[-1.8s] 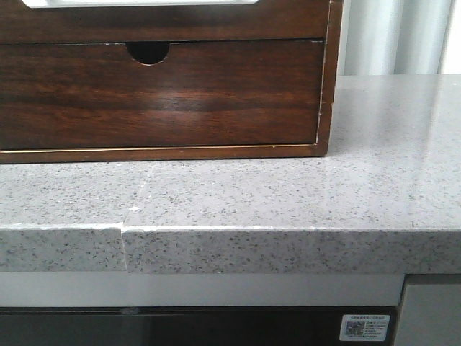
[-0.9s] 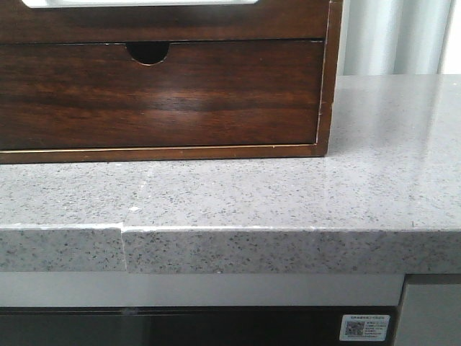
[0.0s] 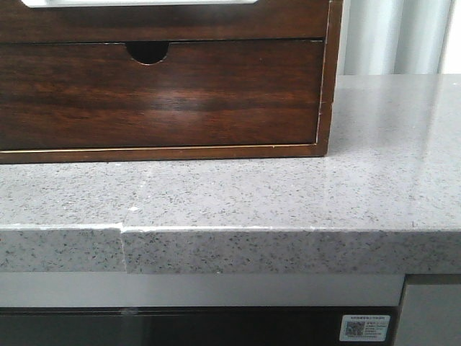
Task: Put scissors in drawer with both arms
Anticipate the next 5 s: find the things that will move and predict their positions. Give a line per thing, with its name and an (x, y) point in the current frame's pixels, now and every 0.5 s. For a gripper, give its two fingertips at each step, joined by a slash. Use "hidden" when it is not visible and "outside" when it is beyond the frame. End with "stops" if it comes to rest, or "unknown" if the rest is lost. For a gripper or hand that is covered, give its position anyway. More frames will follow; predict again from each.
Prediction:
left gripper: outside outside outside outside outside outside outside (43, 34)/(40, 30) (46, 37)/(43, 34) (50, 41)/(47, 37) (42, 45)/(38, 39)

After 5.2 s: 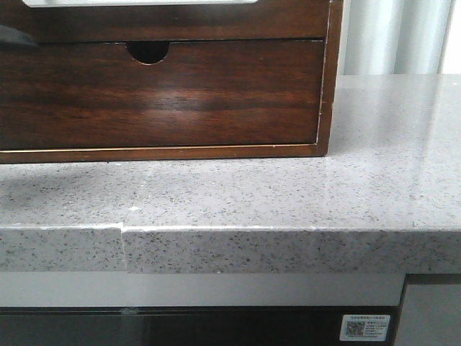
dark wooden drawer with white handle: (163, 19) (163, 19) (163, 19) (163, 19) (164, 19) (169, 18) (181, 18) (191, 21) (195, 29) (196, 33) (196, 33)
left gripper: (37, 47)/(33, 40) (45, 23)/(29, 6) (70, 43)/(58, 0) (76, 11)/(66, 0) (77, 6)/(72, 0) outside outside outside outside outside outside

